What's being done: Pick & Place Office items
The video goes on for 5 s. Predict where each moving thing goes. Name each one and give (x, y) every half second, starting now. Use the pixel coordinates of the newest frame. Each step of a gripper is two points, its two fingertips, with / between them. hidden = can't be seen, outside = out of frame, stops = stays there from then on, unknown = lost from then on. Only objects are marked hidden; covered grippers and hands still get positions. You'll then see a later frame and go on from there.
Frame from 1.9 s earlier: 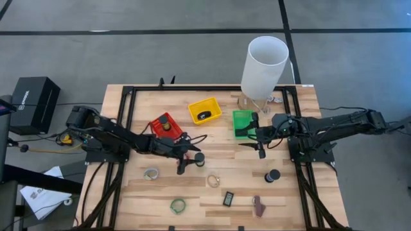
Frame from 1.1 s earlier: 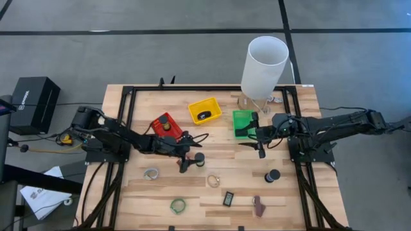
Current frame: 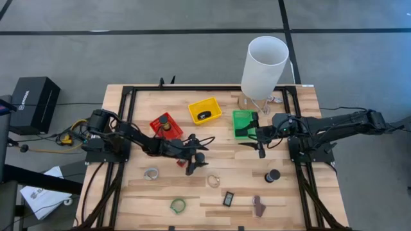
green spice jar with black lid: (200, 160) (200, 160) (200, 160) (200, 160) (200, 160) (200, 160) (199, 158) (193, 151) (179, 136) (171, 130) (169, 130)
robot's left gripper: (209, 151)/(208, 164) (208, 155)/(208, 163) (206, 150)/(206, 156) (205, 152)/(204, 160) (206, 152)/(206, 166) (207, 154)/(206, 163) (207, 153)/(206, 162) (199, 144)/(200, 152) (182, 127)/(185, 135) (173, 119)/(178, 126) (171, 121)/(176, 128)

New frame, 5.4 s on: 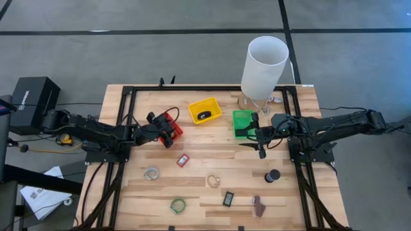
grey tape roll: (152, 174) (152, 174) (152, 174) (152, 174) (152, 174) (152, 174) (152, 174) (152, 174) hidden (169, 175) (180, 166)
robot's left gripper: (171, 121)/(177, 128) (173, 116)/(179, 125) (182, 125)/(185, 135) (191, 138)/(194, 150) (185, 157)/(186, 167) (159, 167)/(162, 176) (154, 170)/(158, 178) (154, 172)/(159, 180) (156, 175)/(158, 178) (164, 181)/(164, 181) (186, 173)/(186, 173)
robot's right gripper: (239, 144)/(237, 133) (239, 144)/(237, 133) (239, 144)/(237, 133) (239, 144)/(237, 133) (239, 144)/(237, 133) (239, 144)/(237, 133) (239, 144)/(237, 133) (239, 144)/(237, 133) (239, 144)/(237, 133) (239, 144)/(237, 133) (237, 129)/(240, 119)

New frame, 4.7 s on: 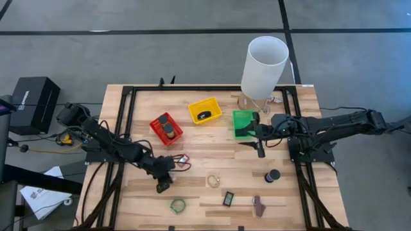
grey tape roll: (169, 175) (188, 160) (200, 126) (204, 112) (203, 110) (202, 108) (203, 109) (205, 109) stops
robot's left gripper: (172, 181)/(172, 182) (194, 159)/(194, 159) (203, 120)/(203, 121) (206, 105)/(206, 105) (203, 105)/(203, 105) (201, 108)/(201, 108) (201, 110)/(202, 110) stops
robot's right gripper: (238, 142)/(237, 132) (237, 127)/(240, 117) (238, 126)/(240, 117) (237, 126)/(240, 117) (237, 130)/(240, 121) (238, 141)/(239, 131) (238, 143)/(239, 133) (238, 143)/(239, 133) (238, 142)/(239, 133) (237, 135)/(239, 125) (229, 146)/(228, 136)

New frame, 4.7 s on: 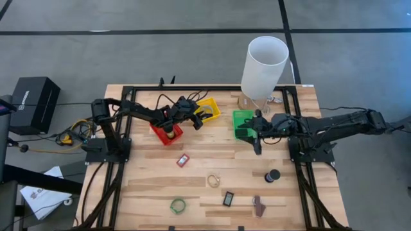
robot's right gripper: (237, 138)/(238, 128) (227, 161)/(224, 150) (224, 178)/(218, 168) (225, 193)/(219, 185) (230, 208)/(224, 201) (232, 206)/(224, 199) (231, 202)/(222, 195) (229, 199)/(221, 192) (228, 200)/(223, 195) (227, 199)/(223, 194) (233, 195)/(229, 190)

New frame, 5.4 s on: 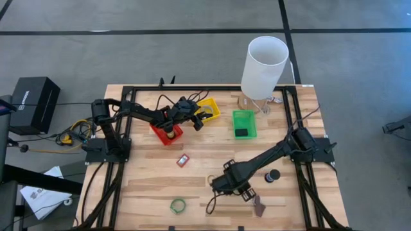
robot's left gripper: (201, 108)/(204, 112) (201, 108)/(204, 112) (203, 110)/(205, 114) (203, 108)/(206, 113) (199, 102)/(202, 107) (200, 103)/(203, 108) (200, 103)/(203, 108) (202, 107)/(204, 113) (204, 114)/(206, 119) stops
robot's right gripper: (242, 185)/(238, 180) (253, 167)/(250, 162) (250, 139)/(249, 132) (243, 122)/(244, 116) (242, 123)/(243, 117) (243, 126)/(244, 118) (245, 127)/(246, 119) (244, 128)/(245, 120) (251, 145)/(252, 135) (263, 166)/(262, 156) (268, 172)/(267, 163)

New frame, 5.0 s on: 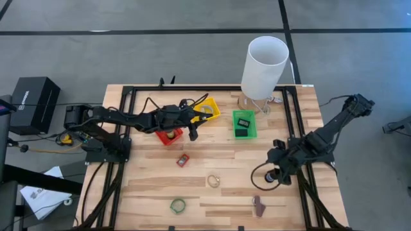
blue spice jar with black lid: (272, 176) (272, 176) (272, 176) (272, 176) (272, 176) (269, 178) (250, 169) (234, 154) (221, 141) (220, 140) (215, 137)
robot's left gripper: (205, 114)/(207, 120) (205, 114)/(207, 120) (206, 113)/(208, 119) (206, 113)/(208, 119) (206, 113)/(208, 119) (208, 115)/(210, 121) (212, 132)/(212, 139) (216, 139)/(216, 150) (210, 133)/(210, 143) (213, 134)/(214, 145) (212, 129)/(213, 143)
robot's right gripper: (268, 172)/(267, 163) (267, 175)/(266, 164) (270, 178)/(269, 166) (275, 180)/(274, 168) (277, 181)/(276, 172) (272, 182)/(271, 174) (254, 173)/(253, 164) (238, 157)/(237, 148) (228, 145)/(227, 136) (227, 145)/(226, 136) (223, 142)/(222, 133)

